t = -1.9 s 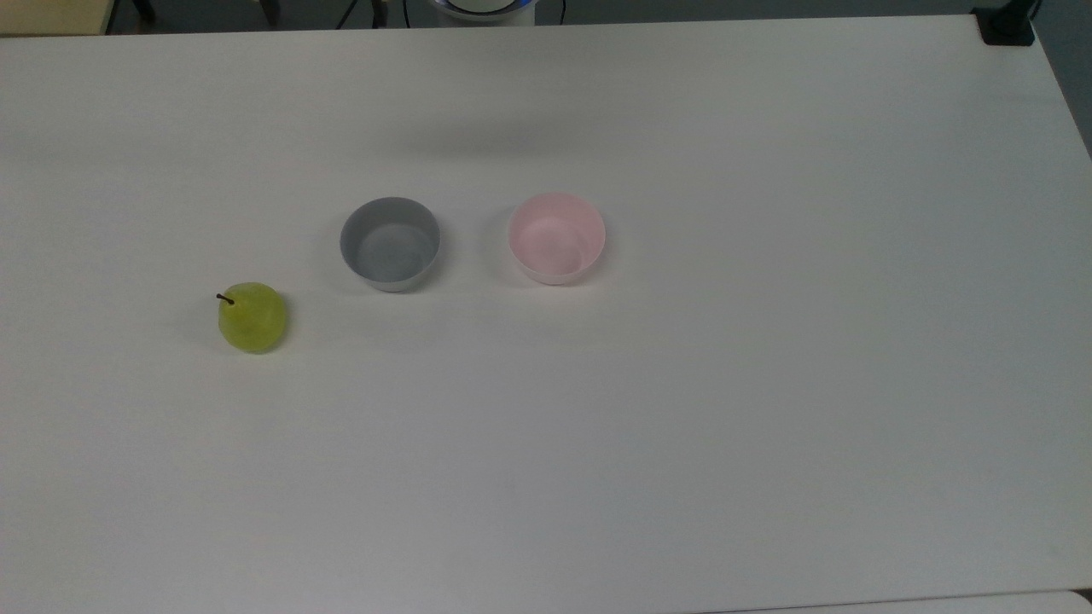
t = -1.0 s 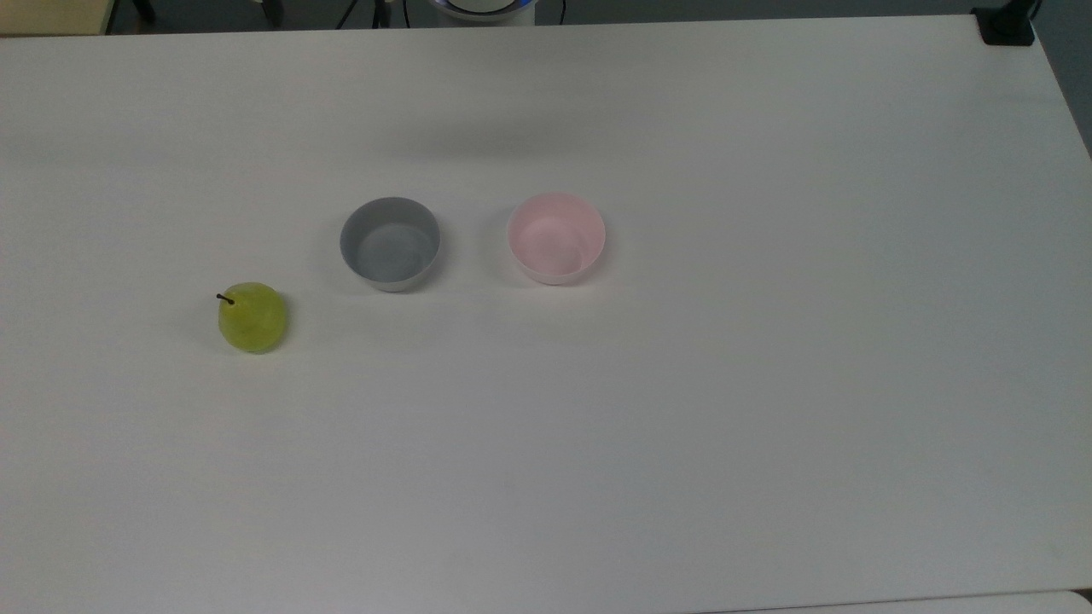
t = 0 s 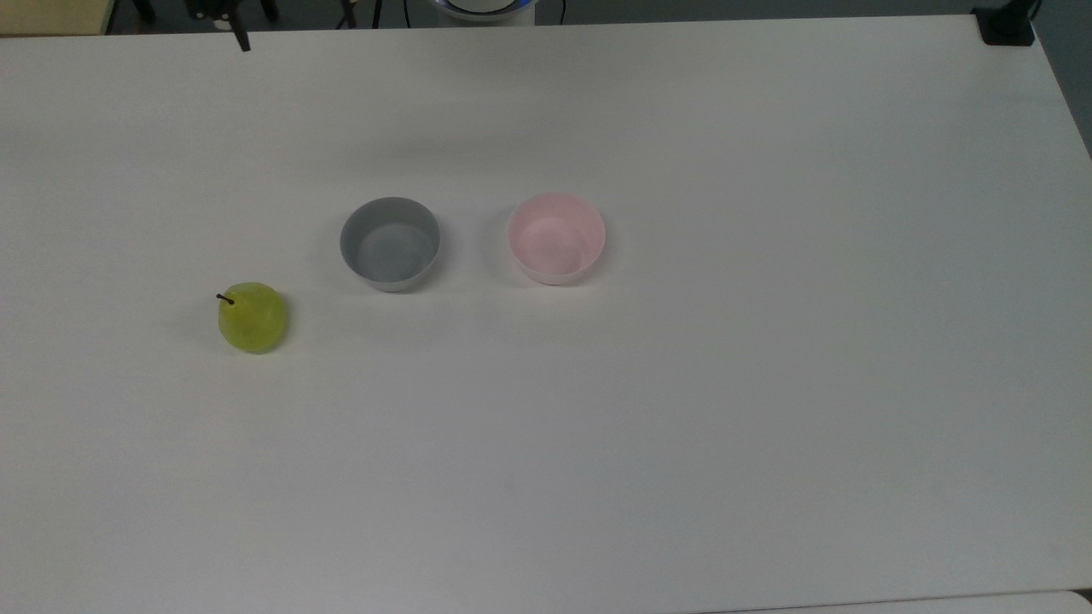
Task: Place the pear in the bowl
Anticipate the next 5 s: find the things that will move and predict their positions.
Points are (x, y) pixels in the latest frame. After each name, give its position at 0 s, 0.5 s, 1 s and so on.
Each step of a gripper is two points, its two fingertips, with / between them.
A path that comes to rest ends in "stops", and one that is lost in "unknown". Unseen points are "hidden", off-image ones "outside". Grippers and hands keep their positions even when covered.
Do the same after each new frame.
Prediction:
green pear: (253, 317) (253, 317) (253, 317) (253, 317) (253, 317) (253, 317) (253, 318) (254, 319) (250, 293) (247, 224) (267, 132)
black two-finger gripper: (246, 49)/(353, 29) (178, 89)/(288, 73) (172, 162)/(276, 150) (181, 223)/(279, 217) (190, 269)/(282, 266) (196, 298)/(285, 297) (209, 318)/(283, 318) (217, 323)/(281, 323) (214, 300)/(281, 298) (209, 233)/(281, 227) (228, 143)/(305, 131)

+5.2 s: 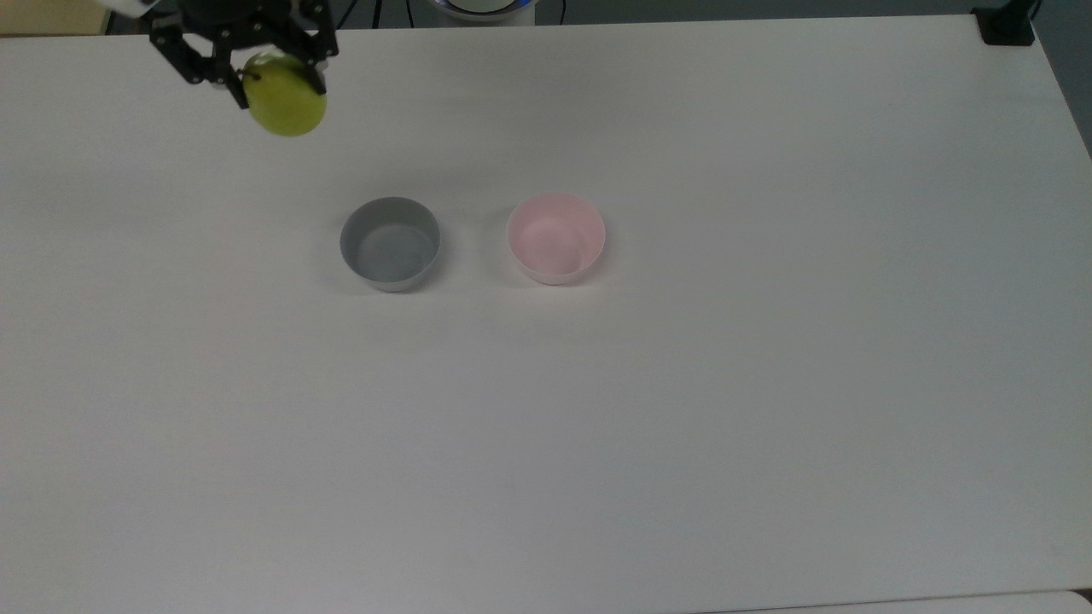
green pear: (283, 96) (387, 61) (469, 109) (535, 183) (552, 231) (554, 240) (551, 241) stops
black two-finger gripper: (244, 107)/(322, 92) (349, 75)/(426, 54) (433, 123)/(505, 106) (504, 197)/(567, 182) (522, 241)/(582, 229) (526, 250)/(584, 238) (516, 241)/(582, 229) (499, 226)/(579, 214) (446, 159)/(540, 153) (347, 64)/(450, 67) (287, 10)/(394, 10)

